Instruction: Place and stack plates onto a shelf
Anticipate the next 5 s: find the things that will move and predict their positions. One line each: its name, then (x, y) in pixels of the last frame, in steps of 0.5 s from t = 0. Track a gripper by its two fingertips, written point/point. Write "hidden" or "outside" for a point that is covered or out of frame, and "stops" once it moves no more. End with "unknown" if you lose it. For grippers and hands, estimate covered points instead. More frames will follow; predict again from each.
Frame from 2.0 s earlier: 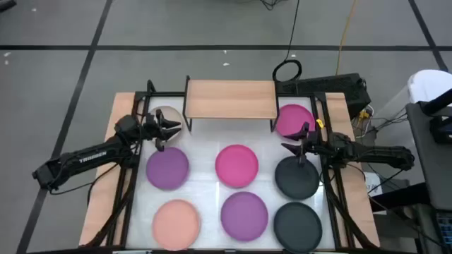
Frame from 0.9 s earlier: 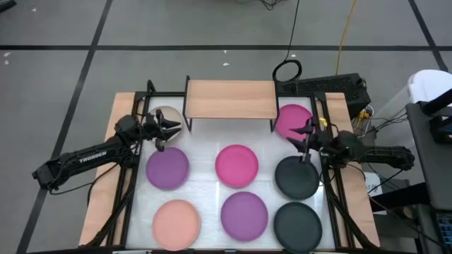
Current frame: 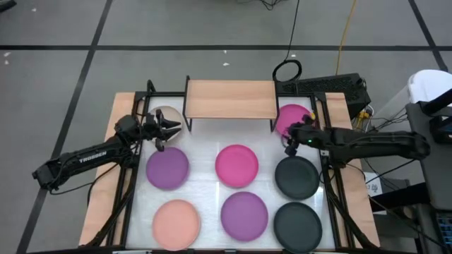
pink plate: (295, 121) (295, 121) (296, 120) (299, 110) (279, 92) (266, 87) (261, 92) (256, 97) stops
robot's right gripper: (282, 135)/(285, 129) (284, 138)/(288, 133) (287, 137)/(289, 135) (286, 126)/(286, 126) (278, 97)/(278, 97) (249, 113)/(249, 113) (248, 117)/(248, 115) (249, 115)/(251, 108) (264, 128)/(265, 121) stops

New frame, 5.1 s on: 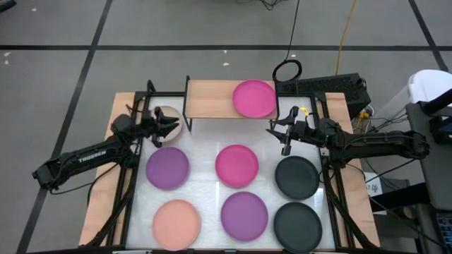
beige plate: (164, 123) (164, 123) (164, 123) (162, 116) (158, 104) (165, 94) (217, 92) (258, 92) (256, 97) stops
robot's left gripper: (179, 119)/(179, 124) (176, 117)/(179, 121) (174, 132)/(177, 136) (172, 134)/(175, 137) (175, 131)/(175, 131) (176, 99)/(176, 99) (231, 101)/(231, 102) (250, 113)/(250, 114) (249, 109)/(249, 114) (242, 100)/(243, 112) (223, 118)/(226, 129)
robot's right gripper: (266, 129)/(268, 122) (266, 129)/(268, 122) (266, 130)/(267, 123) (266, 130)/(267, 123) (266, 130)/(267, 123) (266, 130)/(267, 123) (281, 121)/(283, 114) (282, 123)/(284, 116) (282, 122)/(284, 116) (281, 123)/(283, 117) (278, 127)/(279, 121)

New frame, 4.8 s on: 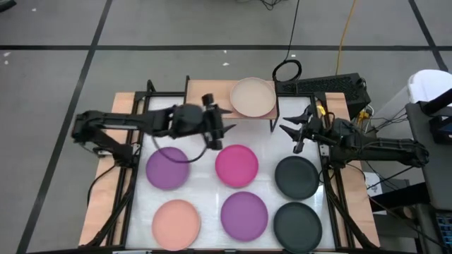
dark green plate: (297, 177) (297, 177) (297, 177) (297, 177) (297, 177) (296, 177) (295, 177) (295, 176) (289, 177) (278, 169) (256, 134)
robot's left gripper: (232, 112)/(234, 124) (215, 119)/(218, 130) stops
robot's right gripper: (279, 125)/(282, 119) (271, 133)/(272, 126) (255, 148)/(255, 141) (263, 165)/(261, 159) (280, 169)/(278, 163) (283, 166)/(282, 161) (282, 164)/(282, 159) (281, 160)/(280, 154) (282, 158)/(282, 154) (281, 153)/(281, 153) (267, 106)/(267, 106)

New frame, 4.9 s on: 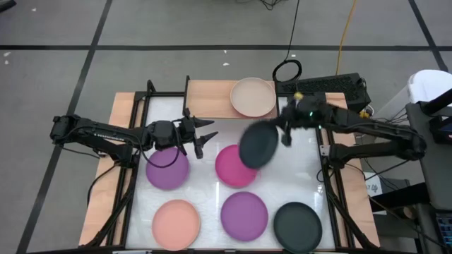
dark green plate: (258, 145) (248, 93) (254, 92) stops
pink plate: (237, 166) (237, 166) (237, 166) (237, 166) (237, 166) (237, 166) (237, 166) (238, 161) (242, 140) (249, 101) (254, 92)
robot's left gripper: (215, 122)/(218, 132) (215, 122)/(218, 132) (214, 122)/(218, 133) (213, 124)/(217, 134) (207, 137)/(210, 147) (207, 154)/(205, 164) (223, 170)/(217, 177) (223, 172)/(220, 175) (227, 159)/(227, 159) (232, 115)/(232, 116) (238, 107)/(237, 107)
robot's right gripper: (268, 120)/(268, 120) (263, 77)/(263, 77) (270, 79)/(270, 78) (270, 80)/(273, 74) (270, 117)/(270, 108) (269, 129)/(269, 120) (268, 133)/(268, 124) (268, 133)/(268, 124) (270, 132)/(270, 123) (281, 129)/(280, 119) (279, 130)/(279, 121)

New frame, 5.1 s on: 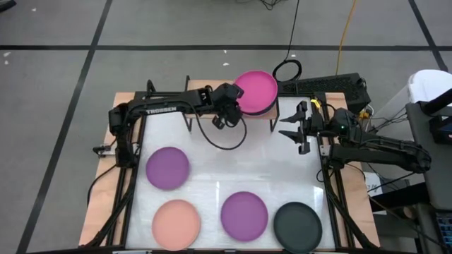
dark green plate: (297, 227) (297, 227) (297, 227) (297, 227) (297, 227) (297, 227) (297, 227) (297, 227) (297, 227) (296, 224) (297, 209)
robot's left gripper: (239, 107)/(238, 108) (241, 105)/(240, 108) (242, 101)/(239, 108) (229, 101)/(229, 110) (209, 121)/(210, 129) (202, 126)/(204, 134) stops
robot's right gripper: (279, 130)/(279, 121) (279, 130)/(279, 121) (279, 131)/(278, 121) (277, 133)/(277, 123) (273, 135)/(272, 127) (271, 148)/(270, 140) (278, 174)/(276, 166) (286, 198)/(284, 190) (289, 207)/(286, 200) (292, 202)/(292, 201) (293, 186)/(293, 186)

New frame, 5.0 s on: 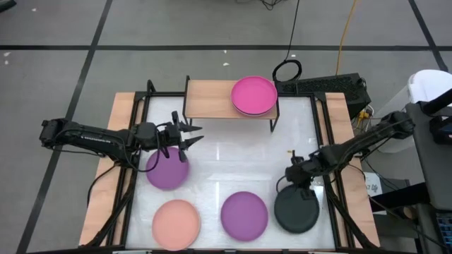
dark green plate: (297, 209) (277, 195) (253, 154) (239, 132) (227, 111) (214, 94) (209, 93) (208, 95) stops
robot's left gripper: (202, 129)/(204, 136) (202, 129)/(204, 136) (203, 131)/(203, 139) (200, 129)/(201, 137) (183, 119)/(185, 128) (186, 121)/(187, 129) (187, 122)/(188, 131) (187, 122)/(188, 131) (188, 122)/(189, 130) (196, 133)/(198, 140) (191, 151)/(195, 157)
robot's right gripper: (293, 186)/(293, 186) (278, 170)/(278, 170) (262, 131)/(262, 131) (256, 108)/(256, 108) (242, 92)/(242, 92) (226, 74)/(226, 74) (222, 78)/(222, 78) (223, 79)/(223, 78) (224, 77)/(224, 76) (245, 95)/(245, 93) (266, 124)/(266, 122)

